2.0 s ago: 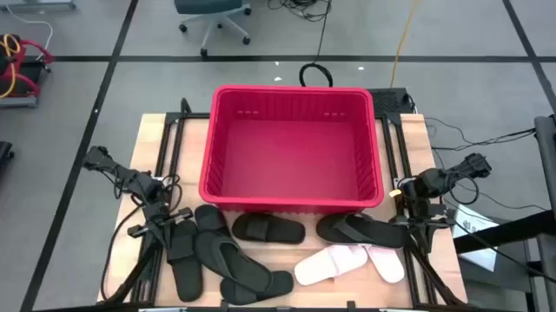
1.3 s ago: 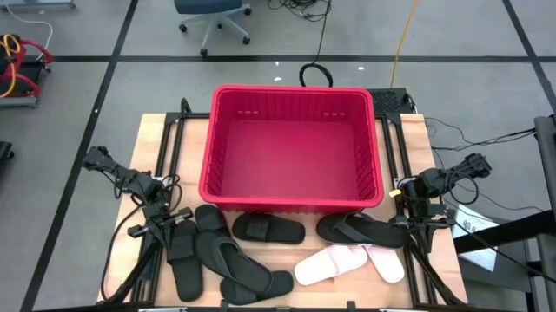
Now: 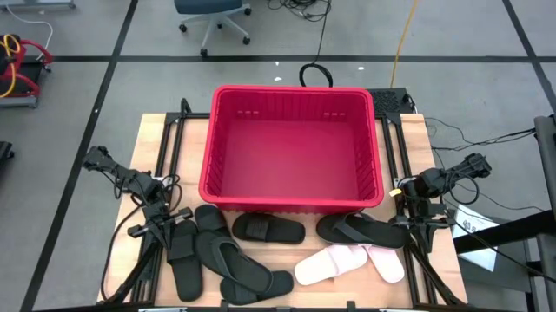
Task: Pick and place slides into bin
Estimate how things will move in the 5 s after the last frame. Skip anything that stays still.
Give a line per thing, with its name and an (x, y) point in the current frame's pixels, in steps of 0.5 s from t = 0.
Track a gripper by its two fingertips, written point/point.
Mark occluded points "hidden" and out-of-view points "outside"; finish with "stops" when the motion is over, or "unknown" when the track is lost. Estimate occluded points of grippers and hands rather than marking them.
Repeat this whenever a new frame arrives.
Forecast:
right gripper: (426, 253)/(429, 253) (412, 248)/(415, 249) (420, 229)/(424, 231) (400, 214)/(403, 216) (372, 191)/(373, 193) (370, 194)/(371, 196) (382, 214)/(385, 217) (389, 226)/(391, 228) (387, 228)/(390, 230) stops

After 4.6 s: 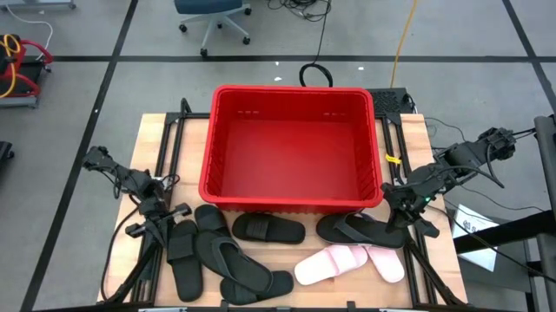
left gripper: (163, 246)/(167, 245) (173, 249)/(177, 248) (183, 252)/(187, 250) (192, 254)/(196, 250) (198, 253)/(206, 248) (204, 252)/(215, 245) (205, 255)/(220, 245) (207, 257)/(224, 246) (212, 260)/(229, 247) (218, 259)/(230, 244) (215, 251)/(222, 236)

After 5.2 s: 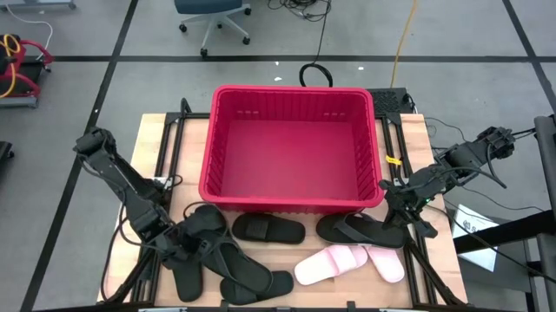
black flip-flop: (233, 262) (233, 262) (233, 261) (232, 260) (233, 261) (233, 262) (235, 258) (233, 233) (221, 185) (210, 133) (230, 137)
left gripper: (213, 249)/(218, 234) (209, 249)/(213, 234) (208, 249)/(209, 237) (207, 248)/(208, 238) (208, 248)/(210, 239) (210, 247)/(212, 240) (213, 244)/(215, 238) (214, 220)/(215, 214) (207, 175)/(208, 168) (202, 130)/(202, 124) (227, 133)/(228, 128)
right gripper: (381, 228)/(385, 230) (381, 228)/(385, 230) (381, 228)/(385, 230) (381, 228)/(385, 230) (380, 227)/(384, 229) (379, 226)/(383, 228) (379, 225)/(382, 227) (378, 225)/(382, 226) (372, 219)/(376, 221) (360, 206)/(363, 210) (351, 179)/(354, 182)

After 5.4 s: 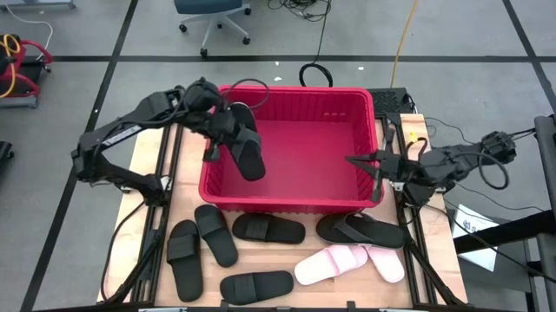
black flip-flop: (246, 141) (246, 148) (246, 155) (245, 155) (244, 154) (242, 153) (244, 157) stops
left gripper: (246, 136)/(248, 132) (245, 143)/(247, 140) (243, 150)/(247, 147) (242, 149)/(246, 147) (242, 149)/(246, 146) (241, 148)/(245, 146) (237, 147)/(250, 141) (237, 144)/(251, 136) (234, 129)/(241, 118) (230, 128)/(230, 117) (228, 131)/(227, 120)
right gripper: (345, 157)/(347, 160) (341, 137)/(343, 141) (337, 118)/(339, 121) (335, 118)/(337, 121) (334, 118)/(335, 121) (332, 119)/(334, 121) (332, 119)/(334, 121) (336, 119)/(338, 122) (369, 149)/(373, 152) (398, 189)/(405, 193) (403, 217)/(414, 220)

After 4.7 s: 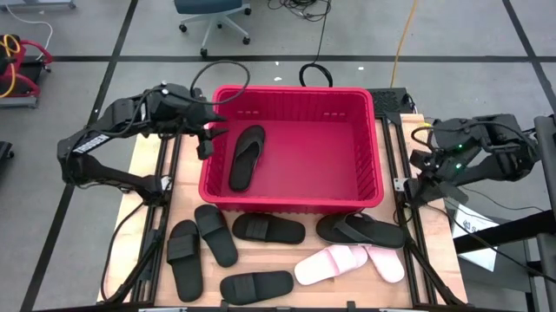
black flip-flop: (361, 231) (361, 231) (361, 231) (361, 231) (361, 231) (361, 231) (359, 235) (354, 242) (349, 229) (342, 202) (334, 176)
left gripper: (228, 131)/(228, 120) (228, 132)/(227, 120) (228, 132)/(227, 120) (228, 132)/(227, 120) (228, 132)/(227, 120) (228, 132)/(227, 120) (228, 132)/(227, 120) (228, 132)/(227, 120) (232, 134)/(232, 122) (240, 137)/(241, 126) (248, 140)/(249, 129)
right gripper: (407, 204)/(416, 207) (400, 225)/(412, 229) (380, 228)/(389, 238) (370, 229)/(377, 242) (366, 230)/(373, 243) (361, 230)/(368, 243) (360, 233)/(366, 244) (360, 238)/(364, 246) (358, 226)/(360, 232) (354, 203)/(355, 208) (349, 179)/(349, 185)

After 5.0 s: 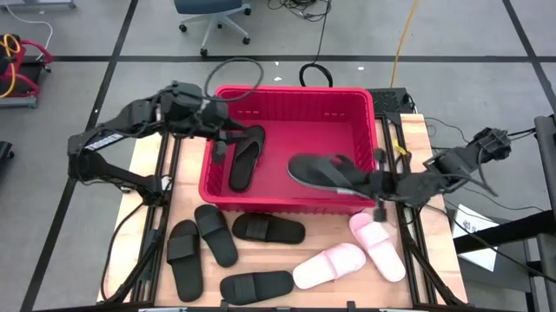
black flip-flop: (334, 176) (321, 164) (308, 153) (308, 153) (301, 154) (290, 158) (287, 162) (283, 166) (284, 166) (287, 162) (290, 151)
left gripper: (248, 140)/(249, 129) (268, 144)/(270, 133) (288, 149)/(290, 137) (289, 147)/(291, 140) (281, 146)/(283, 141) (268, 146)/(270, 142) (267, 147)/(269, 143) (265, 148)/(268, 144) (265, 148)/(268, 144) (269, 142)/(271, 138) (271, 132)/(272, 128)
right gripper: (349, 179)/(349, 185) (336, 170)/(336, 175) (323, 160)/(322, 166) (323, 158)/(322, 167) (322, 156)/(320, 169) (316, 155)/(314, 171) (307, 155)/(303, 171) (298, 154)/(292, 172) (296, 149)/(288, 167) (294, 149)/(288, 162) (295, 142)/(291, 150)

